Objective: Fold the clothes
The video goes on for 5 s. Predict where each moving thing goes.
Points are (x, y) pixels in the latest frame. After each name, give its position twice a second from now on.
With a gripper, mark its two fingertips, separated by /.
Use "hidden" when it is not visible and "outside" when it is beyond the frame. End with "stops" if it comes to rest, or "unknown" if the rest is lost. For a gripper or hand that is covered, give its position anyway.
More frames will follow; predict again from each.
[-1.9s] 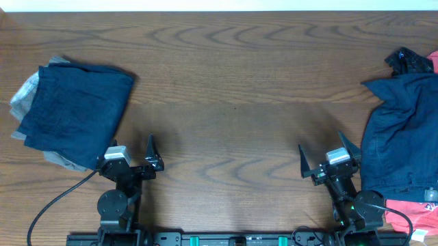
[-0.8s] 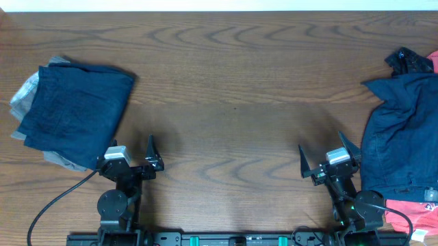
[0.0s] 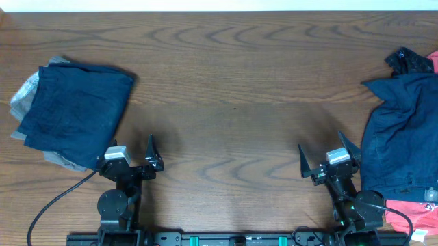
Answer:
navy blue shorts: (409, 135) (409, 135) (409, 135) (409, 135) (408, 135) (409, 118) (405, 104) (376, 120) (339, 120) (301, 120) (295, 122)
robot's left gripper: (117, 140)/(151, 137) (125, 141)/(158, 139) (126, 149)/(159, 143) (131, 157)/(164, 149) (131, 158)/(164, 149) (132, 157)/(164, 149) (132, 157)/(165, 148) (132, 157)/(165, 148) (132, 156)/(165, 148) (142, 152)/(173, 144) (178, 143)/(205, 139)
robot's right gripper: (300, 145)/(336, 132) (304, 144)/(341, 133) (312, 140)/(350, 132) (342, 144)/(379, 155) (363, 159)/(386, 173) (381, 160)/(381, 160) outside (338, 79)/(338, 79) (268, 119)/(269, 118) (274, 110)/(291, 107) (322, 120)/(351, 128)

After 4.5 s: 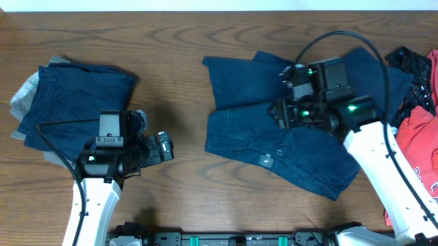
navy blue shorts: (301, 120) (295, 122) (290, 125) (260, 128) (230, 127) (229, 126) (229, 126) (229, 126) (229, 126) (261, 118) (273, 115)
robot's left gripper: (142, 152)/(173, 144) (178, 143)/(205, 139) (209, 141)/(228, 140) (177, 155)/(178, 155) (127, 128)/(157, 115) (170, 148)/(199, 142) (180, 169)/(208, 163) (180, 169)/(209, 162) (180, 168)/(209, 161) (189, 146)/(215, 141) (188, 166)/(215, 159)
robot's right gripper: (274, 110)/(291, 107) (322, 120)/(351, 128) (327, 124)/(355, 133) (331, 125)/(358, 132) (322, 119)/(349, 125) (275, 94)/(300, 93) (243, 65)/(264, 62) (243, 67)/(252, 67) (252, 71)/(252, 71) (327, 73)/(330, 74) (354, 102)/(364, 106)

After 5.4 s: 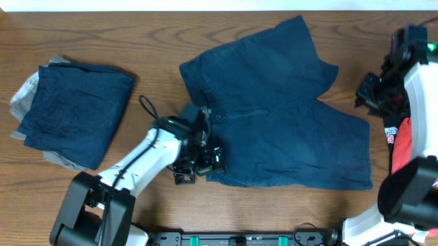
navy blue shorts: (273, 115) (273, 115) (273, 115) (268, 123) (268, 123) (266, 121) (260, 126) (260, 122) (245, 114) (237, 112) (233, 111)
robot's left gripper: (197, 181)/(226, 172) (210, 187)/(235, 173) (216, 176)/(217, 175) (202, 177)/(203, 177) (202, 177)/(203, 177) (199, 177)/(200, 177) (191, 180)/(192, 180) (182, 156)/(183, 156) (160, 120)/(161, 119) (141, 125)/(154, 111) (163, 143)/(177, 132)
robot's right gripper: (358, 106)/(368, 113) (360, 148)/(368, 155) (342, 165)/(353, 182) (341, 178)/(353, 199) (341, 184)/(349, 203) (352, 184)/(352, 184) (381, 154)/(381, 154) (359, 92)/(359, 92) (311, 64)/(311, 64) (288, 72)/(303, 76) (313, 120)/(327, 125)

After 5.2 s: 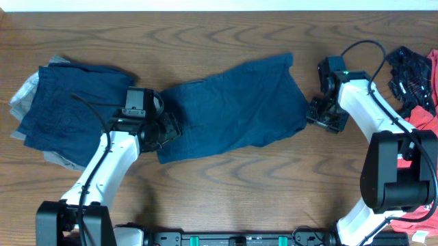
navy blue shorts: (233, 111) (233, 111) (233, 111) (239, 112) (244, 113) (244, 114) (245, 119) (236, 124) (227, 128) (222, 131) (220, 133)
robot's left gripper: (166, 136)/(181, 128) (170, 141)/(186, 134) (170, 143)/(186, 136) (168, 147)/(184, 140) (165, 152)/(189, 143) (154, 141)/(183, 133) (179, 136)/(181, 135) (175, 138)/(176, 138) (171, 121)/(172, 121) (173, 113)/(174, 113) (192, 116)/(193, 116)
robot's right gripper: (313, 124)/(326, 129) (298, 117)/(310, 124) (302, 123)/(302, 123) (329, 125)/(329, 125) (337, 126)/(344, 131) (343, 108)/(355, 114) (325, 110)/(331, 111) (273, 112)/(273, 112) (209, 142)/(209, 142) (208, 139)/(212, 137) (265, 133)/(267, 133)

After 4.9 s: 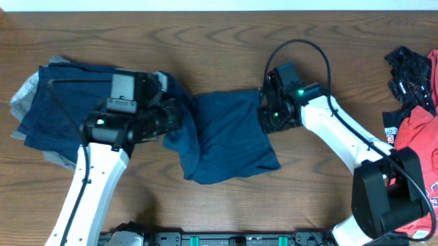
navy blue shorts: (218, 133) (229, 135) (238, 137) (238, 137) (228, 141) (232, 140) (234, 140) (234, 141) (189, 103) (130, 92) (107, 92)
robot's left gripper: (184, 115)/(184, 115) (234, 120)/(235, 120) (221, 107)/(235, 105) (205, 105)/(219, 105) (189, 131)/(203, 130) (189, 159)/(210, 156) (188, 111)/(217, 115) (208, 117)/(215, 118) (170, 85)/(171, 85) (44, 102)/(50, 97) (53, 106)/(62, 94)
robot's right gripper: (264, 127)/(266, 127) (263, 145)/(265, 144) (289, 145)/(295, 145) (256, 128)/(261, 127) (257, 166)/(263, 165) (276, 121)/(286, 122) (273, 127)/(287, 127) (273, 129)/(288, 130) (283, 128)/(298, 129) (286, 124)/(302, 126) (286, 127)/(303, 128)

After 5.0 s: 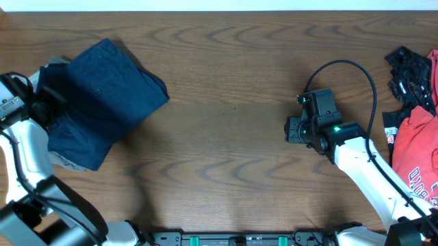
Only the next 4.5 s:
robot's left gripper: (53, 106)/(62, 94) (133, 96)/(150, 91) (158, 149)/(184, 149) (144, 148)/(181, 153) (135, 158)/(172, 161) stops
robot's right gripper: (286, 127)/(303, 128) (279, 138)/(304, 138) (301, 137)/(331, 142) (320, 135)/(357, 140) (324, 141)/(361, 146) (324, 141)/(361, 147) (323, 137)/(362, 135) (311, 138)/(348, 133) stops

